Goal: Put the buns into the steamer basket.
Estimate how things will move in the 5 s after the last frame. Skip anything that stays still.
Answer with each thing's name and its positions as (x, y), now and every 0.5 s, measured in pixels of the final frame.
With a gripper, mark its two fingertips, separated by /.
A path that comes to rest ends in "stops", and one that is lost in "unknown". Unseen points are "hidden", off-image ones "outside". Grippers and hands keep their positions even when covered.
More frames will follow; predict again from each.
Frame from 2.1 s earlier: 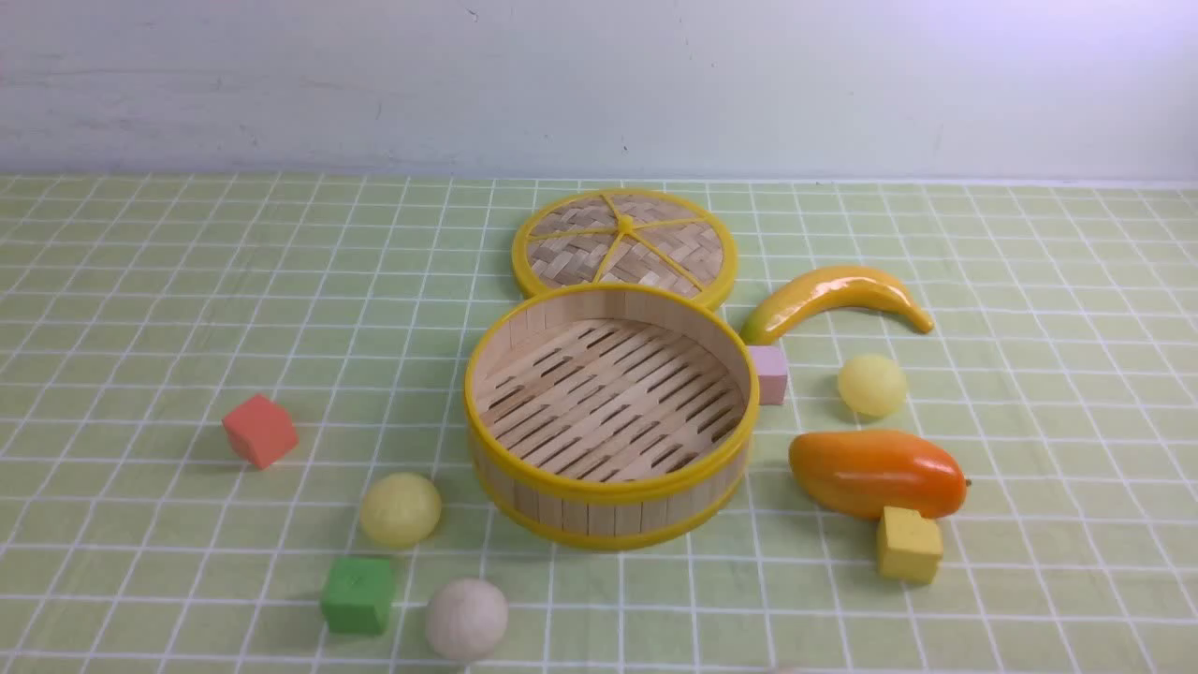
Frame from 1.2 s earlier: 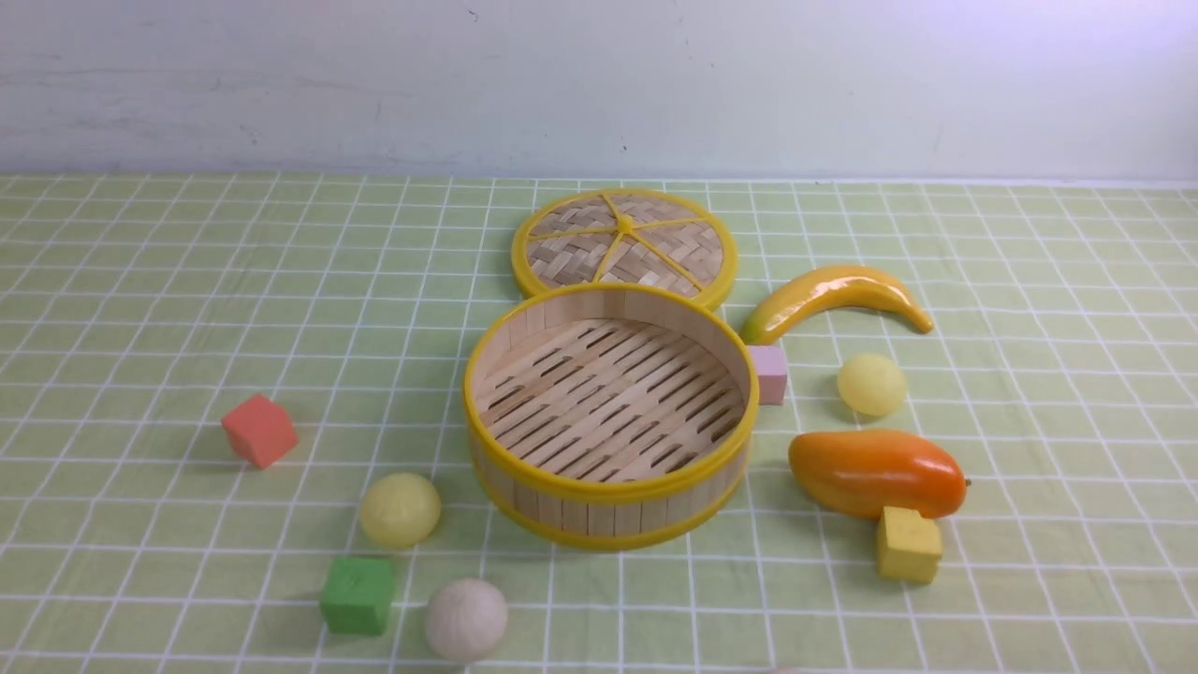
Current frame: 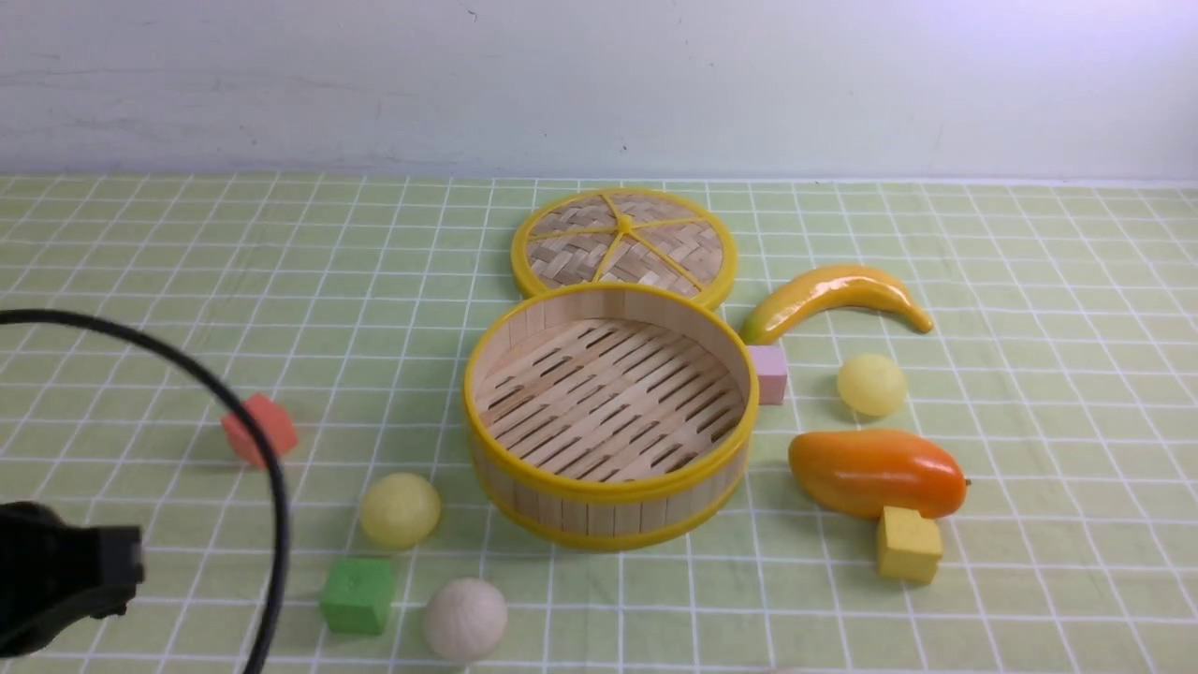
yellow bun: (401, 511) (401, 511) (401, 511) (410, 471) (425, 404) (490, 359) (527, 385) (556, 406) stops
robot's left gripper: (107, 572)/(107, 572) (351, 515)/(351, 515) (376, 482)/(415, 490) (389, 489)/(418, 496) (402, 454)/(402, 454) (544, 346)/(544, 346) (538, 372)/(569, 381) (425, 433)/(434, 434) (460, 582)/(485, 593) (468, 600)/(504, 616) (479, 601)/(479, 601)

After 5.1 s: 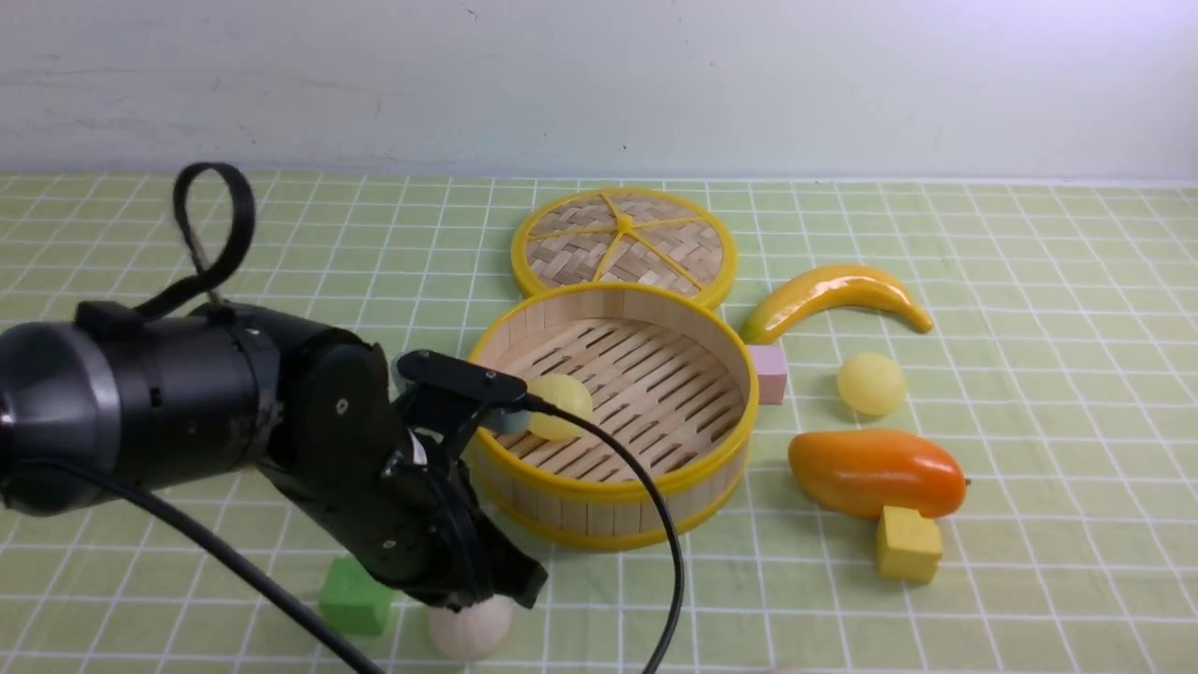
white bun: (470, 618) (463, 619) (457, 616) (465, 617) (468, 622) (481, 605) (558, 512) (628, 427) (623, 436) stops
robot's left gripper: (477, 588)/(477, 588) (466, 586)/(473, 589) (444, 582)/(494, 603) (451, 582)/(488, 596) (457, 595)/(492, 609) (466, 602)/(466, 602) (578, 386)/(578, 386) (635, 416)/(637, 417) (608, 381)/(663, 402) (466, 226)/(466, 226) (224, 565)/(224, 565)

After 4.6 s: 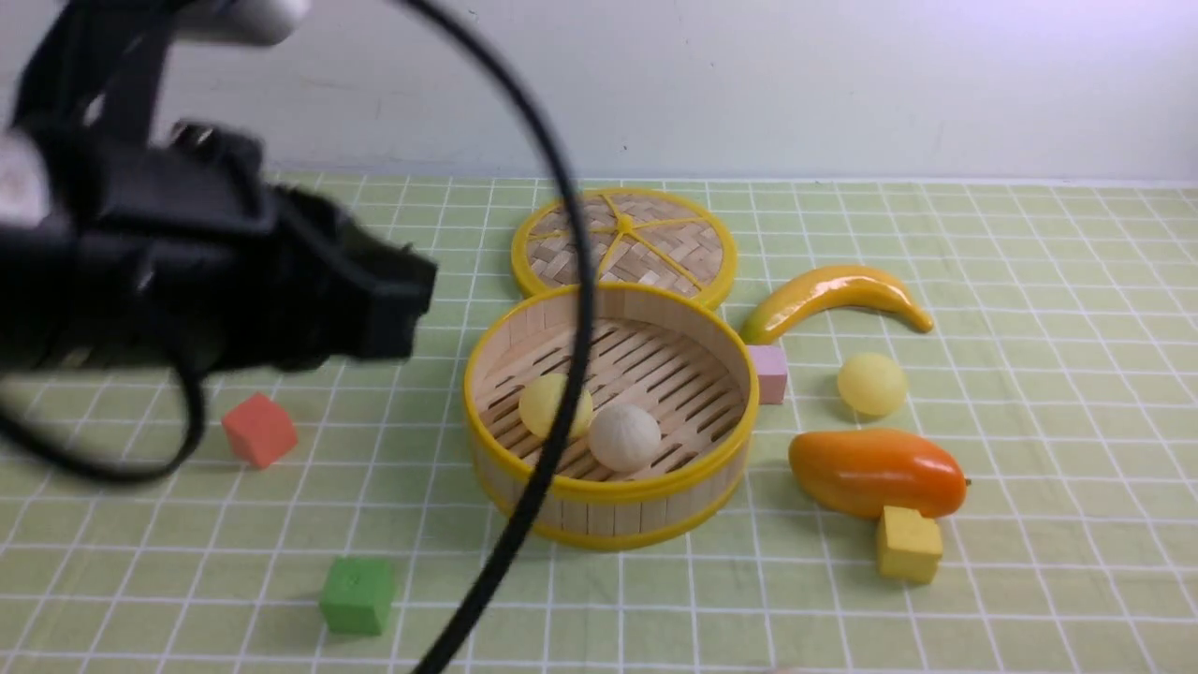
white bun: hidden hidden hidden hidden hidden hidden hidden hidden (756, 485) (705, 379) (676, 394)
robot's left gripper: (406, 278)/(406, 278) (211, 593)/(211, 593) outside outside stops
robot's right gripper: outside outside outside outside outside/(892, 663) outside outside outside (754, 423)/(756, 422) (683, 370)/(687, 369) (673, 380)/(728, 361)

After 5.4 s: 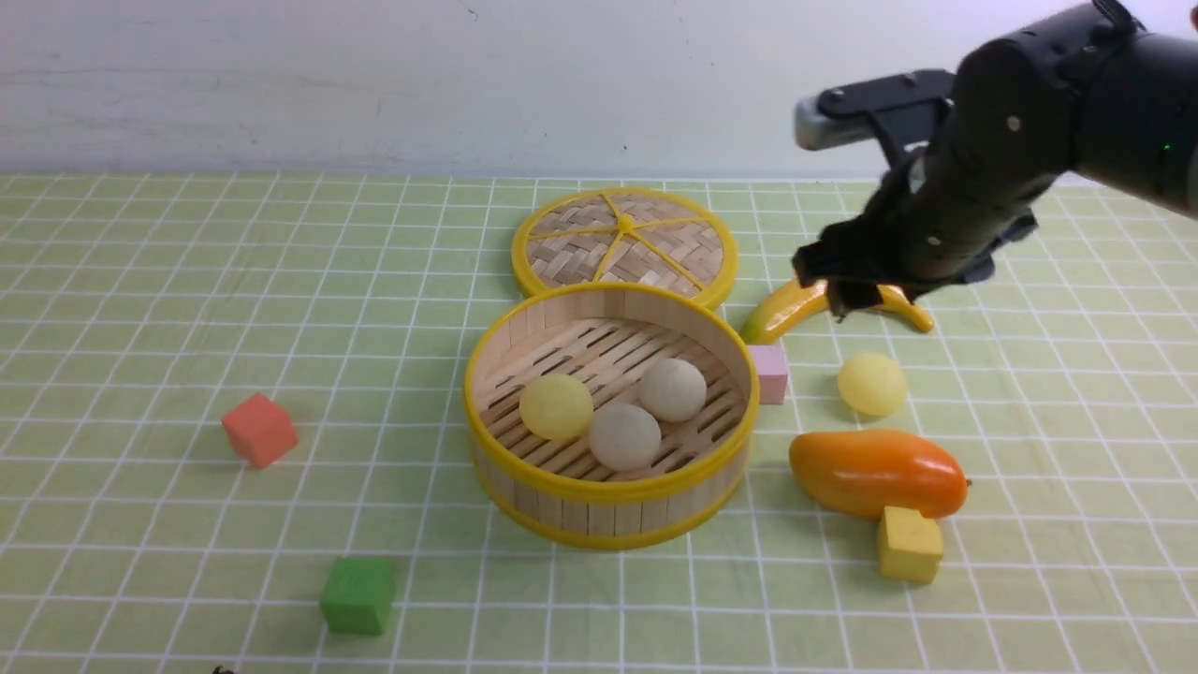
yellow bun: (870, 384) (870, 384) (870, 378) (852, 364) (738, 301) (613, 358) stops
robot's right gripper: (827, 304)/(893, 287) (866, 355)/(910, 355) (858, 355)/(896, 355) (880, 359)/(883, 358) (690, 264)/(693, 264) (590, 339)/(618, 332) (628, 261)/(678, 251) (856, 386)/(881, 378) (1069, 549)/(1093, 540) outside outside

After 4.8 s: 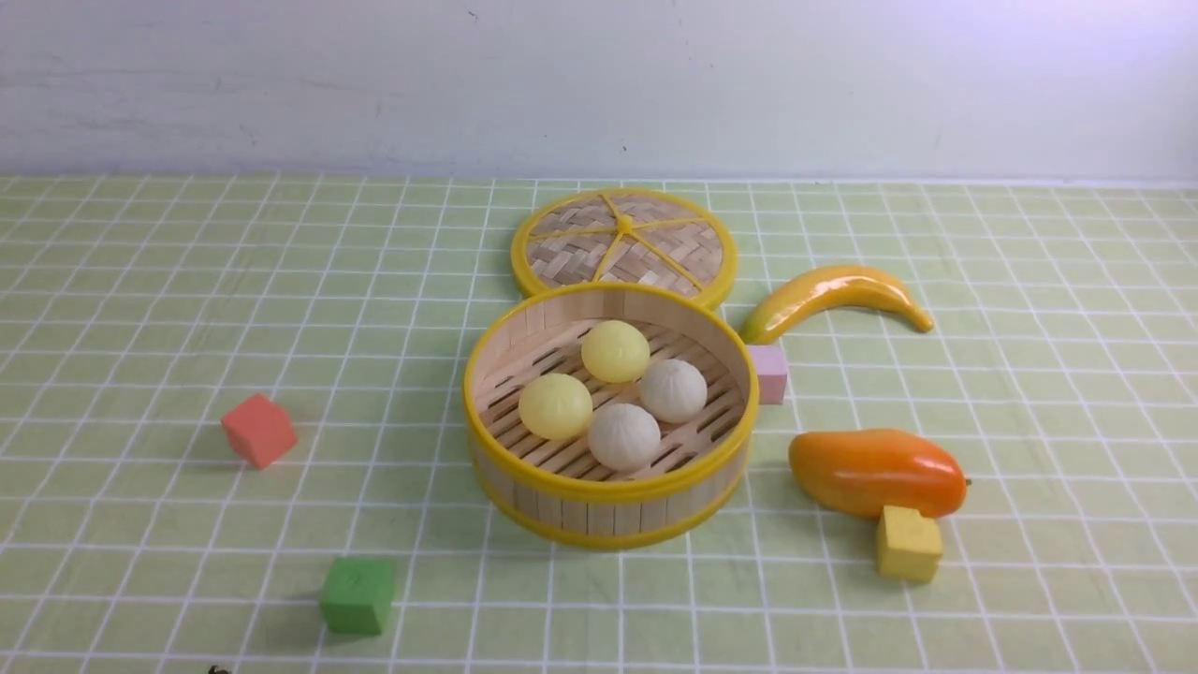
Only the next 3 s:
robot's left gripper: outside outside (144, 615)/(173, 623) outside stops

